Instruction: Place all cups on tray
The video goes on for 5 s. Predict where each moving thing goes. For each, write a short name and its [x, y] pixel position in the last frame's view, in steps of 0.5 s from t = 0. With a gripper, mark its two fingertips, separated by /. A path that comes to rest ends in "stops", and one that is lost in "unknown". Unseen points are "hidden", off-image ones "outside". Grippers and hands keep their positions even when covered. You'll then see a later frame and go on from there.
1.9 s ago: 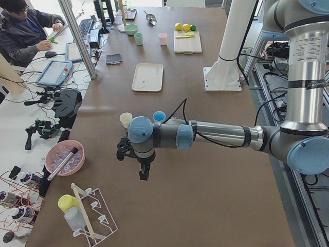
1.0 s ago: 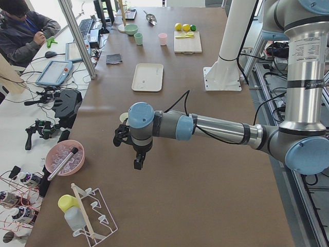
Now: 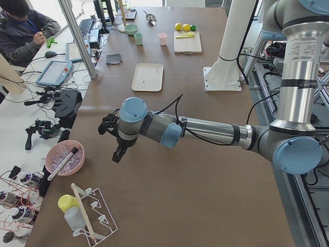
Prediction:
pale yellow cup: hidden hidden hidden hidden hidden [126, 120] [126, 120] [130, 94] [134, 88] [137, 84] [140, 81]
robot's left gripper: [118, 159]/[128, 143] [111, 156]/[121, 140] [109, 145]/[117, 131] [117, 136]/[122, 123] [120, 131]/[125, 120] [123, 128]/[126, 121] [124, 119]/[124, 119] [129, 97]/[129, 97] [139, 83]/[139, 82] stops
robot's right gripper: outside [152, 1]/outside [147, 14]/[147, 9] [145, 24]/[145, 19] [145, 25]/[145, 20] stops

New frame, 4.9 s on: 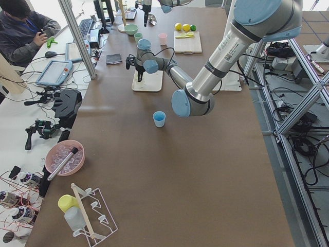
green cup: [138, 39] [138, 39] [138, 39] [138, 39] [137, 40] [135, 42] [134, 44] hidden hidden hidden [140, 63]
robot's left gripper: [139, 82]/[139, 82] [138, 83]/[139, 76] [130, 89]/[134, 79] [129, 92]/[133, 82] [129, 92]/[133, 82] [129, 92]/[133, 82] [127, 93]/[131, 83] [126, 94]/[131, 84] [126, 94]/[131, 84] [124, 97]/[129, 86] [132, 114]/[138, 103]
robot's right gripper: [146, 27]/[146, 22] [145, 28]/[146, 23] [140, 31]/[141, 26] [137, 33]/[138, 29] [138, 37]/[139, 34] [137, 36]/[137, 35] [135, 41]/[135, 41] [139, 56]/[139, 55] [141, 60]/[142, 59] [136, 54]/[140, 49] [136, 37]/[139, 32]

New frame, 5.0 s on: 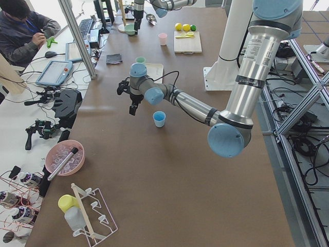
blue cup: [159, 119] [159, 119] [158, 116] [156, 108] [154, 101] [153, 94] [153, 88] [154, 83] stops
robot's left gripper: [133, 115]/[139, 104] [145, 125]/[150, 113] [153, 126]/[158, 115] [156, 125]/[158, 120] [152, 109]/[152, 109] [152, 88]/[152, 88] [154, 82]/[154, 82] [151, 83]/[151, 83] [145, 81]/[147, 73] [131, 84]/[136, 74] [126, 90]/[132, 80]
robot's right gripper: [137, 35]/[139, 30] [140, 28]/[141, 23] [141, 27]/[142, 22] [141, 27]/[143, 22] [145, 27]/[145, 21] [150, 25]/[151, 19] [153, 25]/[153, 20] [154, 25]/[154, 20] [156, 24]/[156, 19] [162, 27]/[162, 23] [165, 35]/[165, 30]

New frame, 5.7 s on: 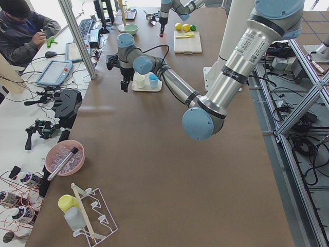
pink cup: [163, 39] [157, 44] [155, 50] [155, 56] [155, 63] stops
robot's left gripper: [126, 92]/[132, 81] [126, 92]/[131, 82] [126, 93]/[131, 82] [126, 93]/[131, 83] [126, 93]/[131, 83] [123, 98]/[128, 88] [114, 119]/[122, 108] [119, 152]/[129, 138] [141, 182]/[148, 165] [155, 190]/[159, 171] [152, 188]/[156, 169]
robot's right gripper: [161, 38]/[162, 37] [158, 40]/[158, 40] [156, 51]/[156, 51] [155, 60]/[155, 59] [153, 60]/[155, 56] [147, 46]/[149, 41] [148, 19]/[148, 14] [159, 6]/[157, 1] [165, 5]/[164, 0] stops

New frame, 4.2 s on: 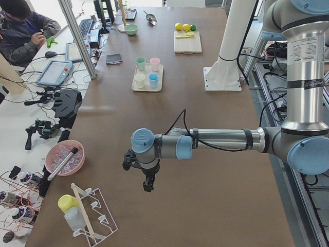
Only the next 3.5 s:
robot's left gripper: [150, 188]/[156, 170] [154, 189]/[158, 170] [152, 189]/[156, 170] [147, 186]/[152, 167] [146, 184]/[152, 165] stops

